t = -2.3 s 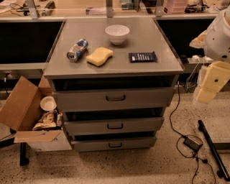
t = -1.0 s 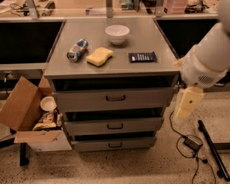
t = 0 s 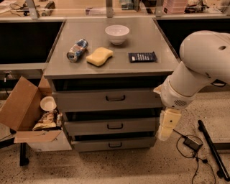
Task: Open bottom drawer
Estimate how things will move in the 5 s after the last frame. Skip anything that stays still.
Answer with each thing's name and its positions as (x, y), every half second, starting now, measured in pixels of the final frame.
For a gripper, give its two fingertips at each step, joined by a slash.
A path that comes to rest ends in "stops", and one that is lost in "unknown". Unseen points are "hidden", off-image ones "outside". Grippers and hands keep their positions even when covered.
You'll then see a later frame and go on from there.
robot gripper with yellow fingers: (154, 90)/(162, 139) (145, 102)/(157, 149) (137, 114)/(152, 160) (135, 125)/(151, 169) (136, 130)/(150, 172) (137, 133)/(150, 172) (136, 135)/(148, 170) (137, 137)/(147, 170) (140, 139)/(149, 170) (143, 141)/(150, 171) (144, 138)/(150, 167)

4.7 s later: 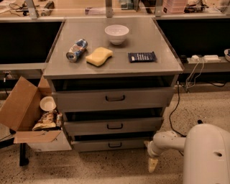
gray drawer with black handle: (114, 142) (114, 142) (114, 142) (114, 142) (114, 142) (114, 142) (114, 143) (115, 146) stops
robot gripper with yellow fingers: (144, 142)/(151, 171) (143, 137)/(149, 165) (140, 135)/(147, 164) (137, 135)/(144, 162) (135, 135)/(141, 160) (133, 136)/(139, 158) (132, 137)/(135, 153) (132, 135)/(139, 159) (132, 134)/(140, 161) (129, 138)/(138, 164) (126, 144)/(133, 167)

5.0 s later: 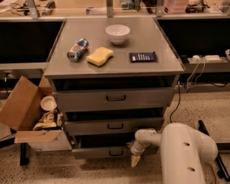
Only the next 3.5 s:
gray drawer with black handle: (115, 147) (115, 150) (116, 154) stops
robot gripper with yellow fingers: (126, 144)/(133, 167) (126, 151)/(131, 166) (126, 157)/(128, 166) (126, 157)/(128, 166) (125, 157)/(127, 166) (125, 157)/(127, 167) (123, 154)/(127, 167) (122, 148)/(130, 172)

